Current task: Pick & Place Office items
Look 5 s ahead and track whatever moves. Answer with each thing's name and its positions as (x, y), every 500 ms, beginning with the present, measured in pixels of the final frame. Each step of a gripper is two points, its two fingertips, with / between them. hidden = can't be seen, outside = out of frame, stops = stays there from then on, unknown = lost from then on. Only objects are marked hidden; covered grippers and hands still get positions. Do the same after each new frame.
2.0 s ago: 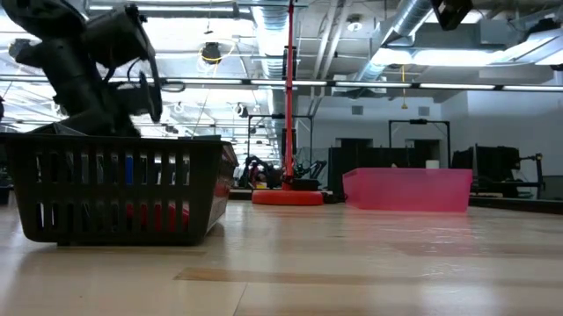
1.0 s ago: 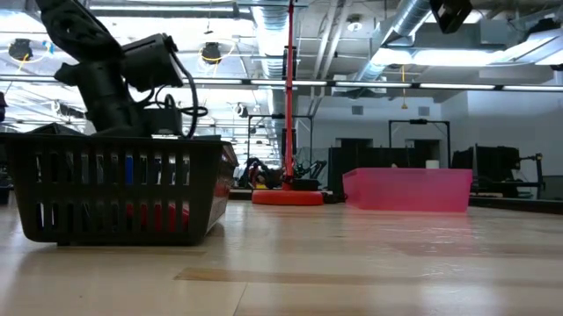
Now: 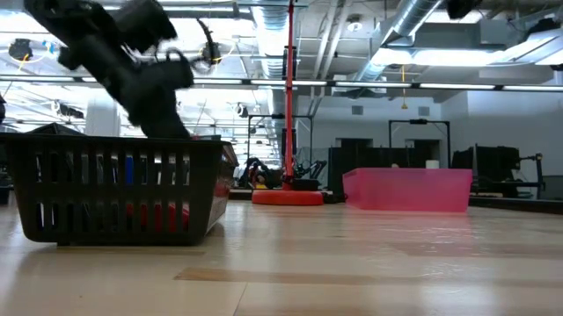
small red box: (186, 153) (217, 77) (248, 2) (275, 1) hidden hidden hidden hidden (390, 5) (428, 104) (425, 148)
robot's left gripper: (195, 157)/(195, 153) (207, 90)/(195, 64) outside outside outside outside outside outside (215, 29)/outside (209, 28)/outside (206, 19)/outside
robot's right gripper: outside outside outside outside outside outside outside outside outside (416, 99)/(424, 99) (415, 154)/(425, 155)

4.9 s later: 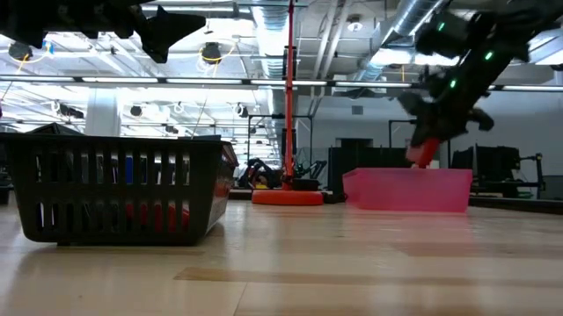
robot's left gripper: (206, 19)/outside (206, 19)/outside (205, 24)/outside (201, 78)/(198, 64) (191, 107)/(203, 103) (175, 134)/(194, 133) (164, 170)/(174, 174) (154, 177)/(157, 182) (151, 189)/(153, 194) (154, 197)/(156, 201) (152, 197)/(154, 198)
robot's right gripper: (415, 143)/(424, 144) (410, 182)/(419, 182) (397, 177)/(415, 176) (376, 125)/(390, 129) (383, 68)/(391, 81) (392, 39)/(393, 60) (408, 16)/(400, 47) outside/(405, 15) outside/(405, 14) outside/(405, 14) outside/(406, 18)

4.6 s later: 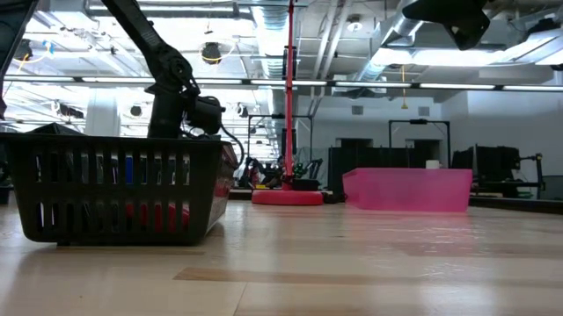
white plug adapter: hidden hidden hidden (241, 26) (282, 2) hidden hidden hidden hidden hidden hidden
robot's left gripper: (153, 198)/(154, 200) (159, 192)/(161, 192) (219, 86)/(217, 77) (250, 45)/(236, 26) outside outside outside outside outside outside outside
robot's right gripper: outside/(405, 15) outside/(407, 19) outside/(396, 15) outside outside outside outside outside outside outside outside

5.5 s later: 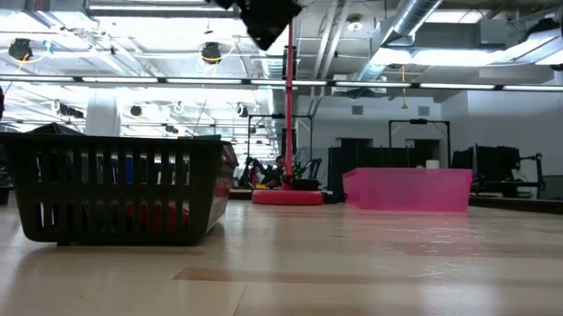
white plug adapter: hidden (378, 30) (400, 103) hidden hidden hidden hidden hidden hidden hidden hidden
robot's left gripper: (298, 5)/outside (221, 93)/(221, 85) (208, 50)/(210, 35) (198, 33)/(194, 17) (197, 36)/(192, 20) (196, 37)/(192, 21) (191, 53)/(186, 40) (190, 59)/(191, 49) (185, 102)/(195, 95) (207, 158)/(224, 150) (209, 187)/(229, 182)
robot's right gripper: outside (366, 20)/(367, 20) (394, 101)/(401, 98) (390, 143)/(399, 142) (412, 174)/(419, 172) (408, 175)/(422, 171) (359, 154)/(368, 154) (300, 95)/(312, 107) (282, 63)/(295, 79) (310, 36)/(319, 54) (327, 21)/(333, 41)

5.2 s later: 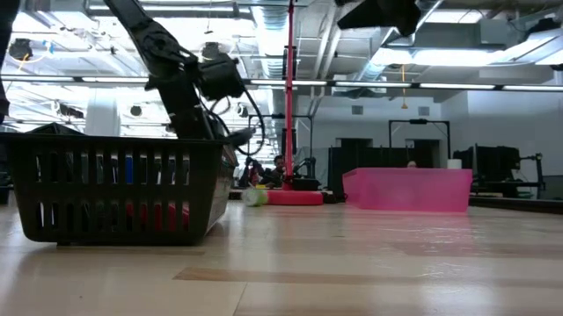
small green and white office item: (254, 197) (269, 198) (283, 198) (289, 198) (289, 198) (289, 198) (289, 198) (296, 198) (304, 198) (311, 160) (331, 112)
robot's left gripper: (209, 195)/(230, 190) (229, 177)/(245, 172) (232, 105)/(246, 94) (207, 69)/(220, 59) (204, 67)/(216, 57) (191, 67)/(200, 58) (157, 64)/(167, 58) (149, 60)/(157, 52) stops
robot's right gripper: (334, 9)/(338, 31) (358, 22)/(361, 37) (334, 113)/(350, 124) (290, 152)/(310, 161) (281, 177)/(302, 183) (298, 157)/(297, 158) (310, 178)/(290, 170) (306, 207)/(288, 198) (305, 211)/(293, 204) (311, 214)/(300, 211) (319, 101)/(315, 102)

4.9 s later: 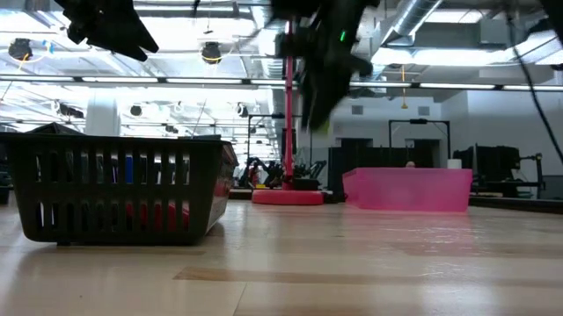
small green and white office item: (317, 125) (370, 78) (390, 111) (408, 150) hidden hidden hidden hidden hidden hidden hidden
robot's left gripper: (149, 59)/(158, 51) (148, 61)/(157, 53) (145, 68)/(154, 61) (146, 67)/(155, 59) (147, 66)/(156, 59) (147, 66)/(156, 59) (144, 75)/(152, 69) (149, 68)/(160, 61) (149, 75)/(160, 72) (132, 109)/(134, 104) (145, 86)/(141, 79)
robot's right gripper: (314, 139)/(307, 138) (360, 80)/(363, 82) (389, 138)/(393, 137) (404, 161)/(408, 161) (406, 176)/(410, 177) (390, 174)/(396, 176) (359, 98)/(357, 111) (425, 73)/(416, 83) (476, 64)/(462, 71) stops

